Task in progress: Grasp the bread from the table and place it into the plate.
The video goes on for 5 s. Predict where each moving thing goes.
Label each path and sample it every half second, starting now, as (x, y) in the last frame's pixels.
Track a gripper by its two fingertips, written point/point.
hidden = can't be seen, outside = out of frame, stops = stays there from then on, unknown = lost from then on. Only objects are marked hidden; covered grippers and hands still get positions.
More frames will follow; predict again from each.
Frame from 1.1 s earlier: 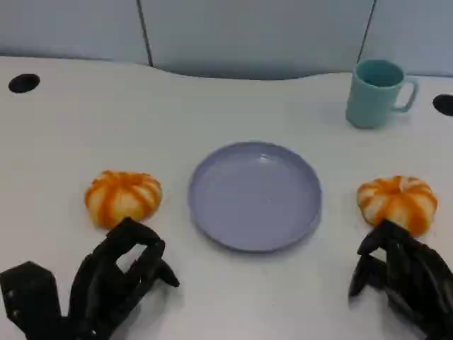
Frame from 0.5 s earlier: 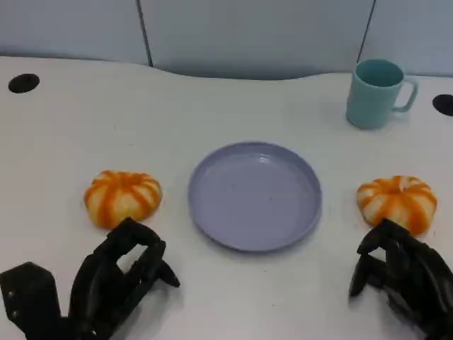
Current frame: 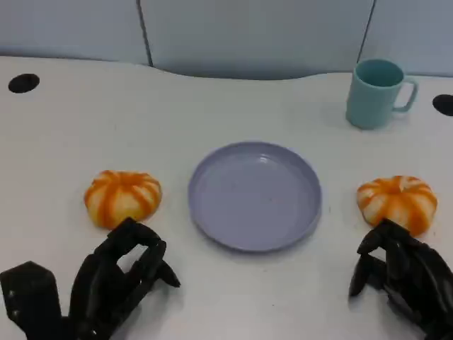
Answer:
orange striped bread: (123, 199) (123, 199) (123, 199) (123, 199) (123, 199) (123, 199) (123, 199) (127, 199) (133, 198) (145, 185) (158, 156)
left gripper: (161, 244)/(163, 246) (159, 238)/(162, 227) (163, 246)/(171, 184) (152, 248)/(167, 160) (143, 240)/(161, 155) (135, 226)/(149, 156) (131, 222)/(139, 171) (132, 224)/(139, 184) (139, 221)/(147, 186) (153, 210)/(158, 174) (168, 185)/(168, 146)
right gripper: (365, 259)/(359, 253) (363, 257)/(356, 251) (357, 257)/(350, 251) (354, 256)/(347, 250) (354, 256)/(346, 249) (354, 255)/(347, 249) (356, 257)/(349, 250) (360, 263)/(354, 257) (364, 269)/(358, 263) stops

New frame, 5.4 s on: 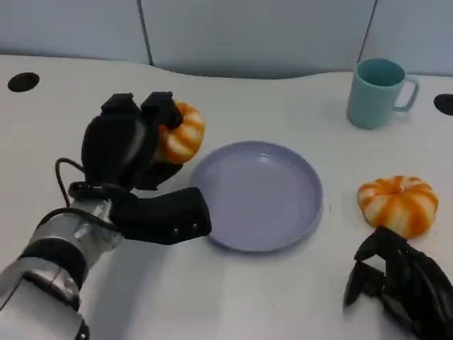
orange striped bread: (168, 132) (219, 139) (252, 169) (250, 187) (250, 199) (250, 207) (251, 215) stops
left gripper: (180, 165)/(177, 123) (219, 172)/(229, 130) (246, 198)/(263, 159) (245, 207)/(263, 176) (246, 207)/(264, 168) (248, 201)/(265, 144) (251, 195)/(267, 120) (231, 195)/(240, 127) (210, 203)/(180, 157) (199, 244)/(174, 199) (188, 286)/(169, 240)
right gripper: (362, 266)/(355, 259) (361, 265)/(355, 258) (361, 267)/(355, 261) (358, 269)/(352, 263) stops

